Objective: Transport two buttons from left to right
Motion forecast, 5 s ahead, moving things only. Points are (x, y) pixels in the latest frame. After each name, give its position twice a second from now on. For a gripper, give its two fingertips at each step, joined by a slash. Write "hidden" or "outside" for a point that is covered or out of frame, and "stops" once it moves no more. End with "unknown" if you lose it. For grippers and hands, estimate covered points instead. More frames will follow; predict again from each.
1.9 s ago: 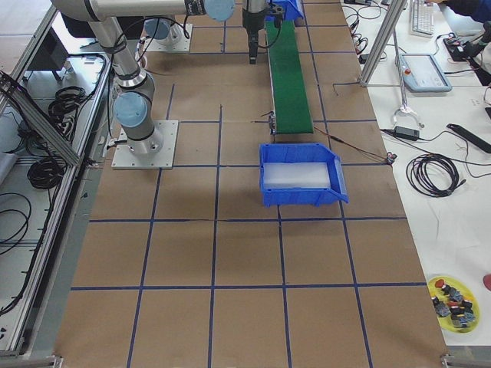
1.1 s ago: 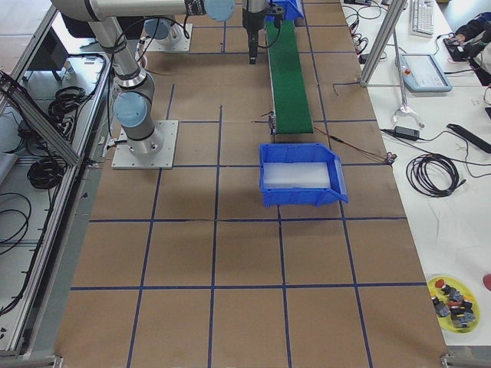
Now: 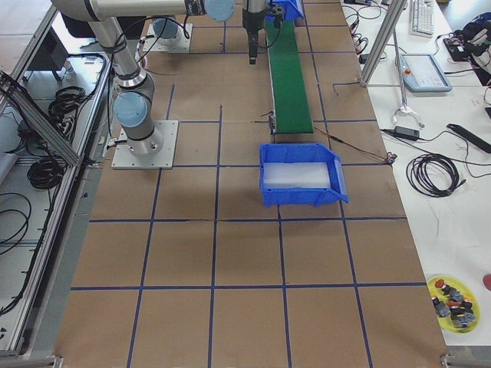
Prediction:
robot's left gripper: outside outside outside outside outside/(263, 4) (259, 5)/(260, 12) (258, 7)/(259, 15) (259, 8)/(259, 13) (263, 1)/(263, 5) outside outside

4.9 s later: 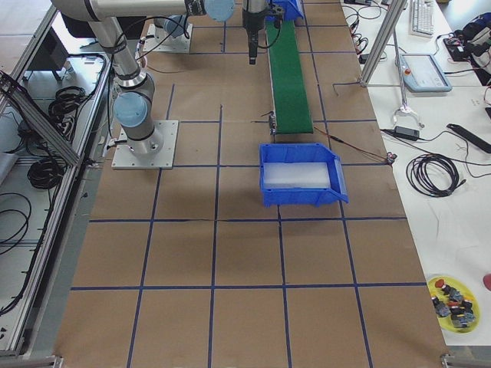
yellow-capped push button: hidden hidden hidden (281, 28) (281, 29) (281, 32) (281, 35) (281, 38) (282, 41) (282, 44) (282, 47)
robot's left gripper: outside outside (280, 7)/(282, 11) (280, 23)/(282, 28) (278, 29)/(280, 33) (277, 27)/(280, 34) (280, 11)/(284, 21) outside outside outside outside

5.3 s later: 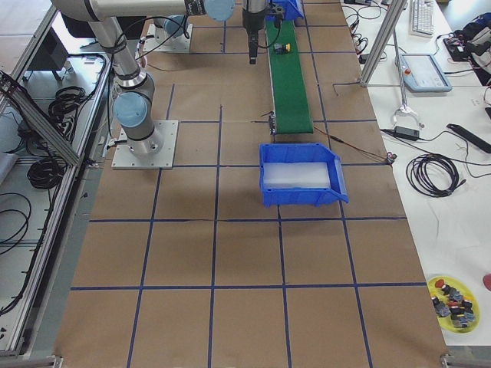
yellow-capped push button: (282, 48) (283, 51) (283, 54) (283, 57) (284, 60) (284, 62) (284, 65) (285, 68) (285, 72) (285, 75) (286, 78)
robot's left gripper: outside outside outside/(276, 5) (275, 3)/(276, 11) (276, 6)/(276, 12) (277, 7)/(277, 11) (280, 0)/(280, 4) outside outside outside (278, 10)/(279, 14)

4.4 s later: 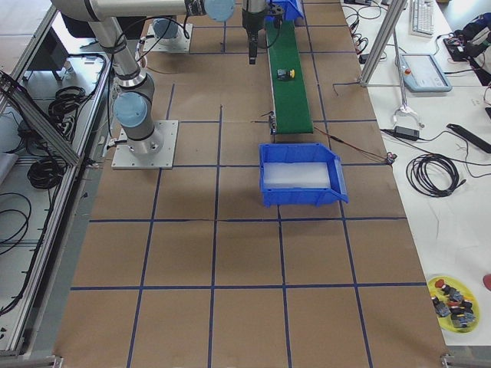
yellow-capped push button: (285, 74) (286, 77) (287, 80) (287, 84) (288, 87) (288, 90) (289, 94) (289, 97) (289, 100) (290, 104) (291, 106)
robot's left gripper: outside (278, 8)/(279, 12) (279, 19)/(280, 23) (282, 25)/(282, 29) (282, 26)/(282, 31) (280, 25)/(281, 32) (283, 14)/(285, 23) outside/(279, 9) outside stops
robot's right gripper: (252, 50)/(252, 64) (252, 50)/(252, 65) (252, 51)/(251, 66) (252, 51)/(251, 65) (253, 51)/(253, 65) (272, 54)/(273, 69) (299, 66)/(301, 80) (303, 77)/(305, 92) (299, 87)/(300, 102) (292, 96)/(293, 110) (286, 102)/(287, 112)

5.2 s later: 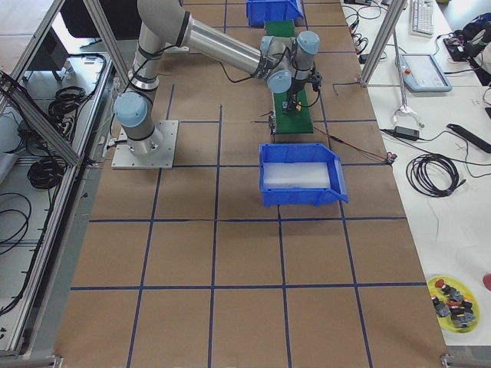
yellow-capped push button: (292, 107) (300, 115) (308, 124) (304, 138) (294, 155) (284, 172) (284, 176) stops
robot's right gripper: (288, 105)/(288, 112) (298, 105)/(300, 111) (307, 114)/(309, 121) (297, 152)/(299, 160) (288, 168)/(290, 176) (278, 172)/(280, 180) (279, 175)/(281, 183) (282, 168)/(285, 182) (293, 151)/(298, 171) (303, 125)/(309, 144) (304, 94)/(307, 111)

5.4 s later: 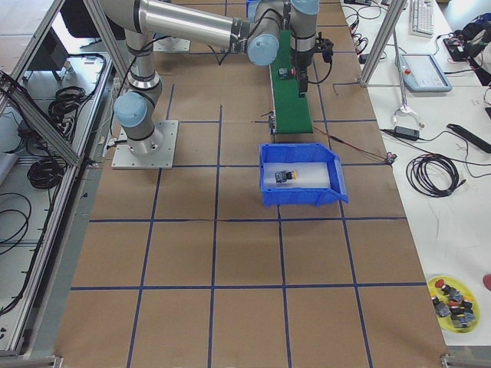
red-capped push button: (287, 74) (288, 77) (288, 80) (288, 83) (289, 86) (289, 89) (290, 93) (290, 96) (291, 99) (293, 100) (295, 100)
robot's right gripper: (299, 80)/(301, 96) (292, 64)/(292, 79) (291, 63)/(292, 78) (291, 64)/(291, 79) (291, 65)/(292, 80) (291, 68)/(292, 83) (297, 75)/(298, 89) (299, 83)/(300, 97) (294, 92)/(295, 106) (289, 99)/(290, 110) (292, 100)/(293, 106)

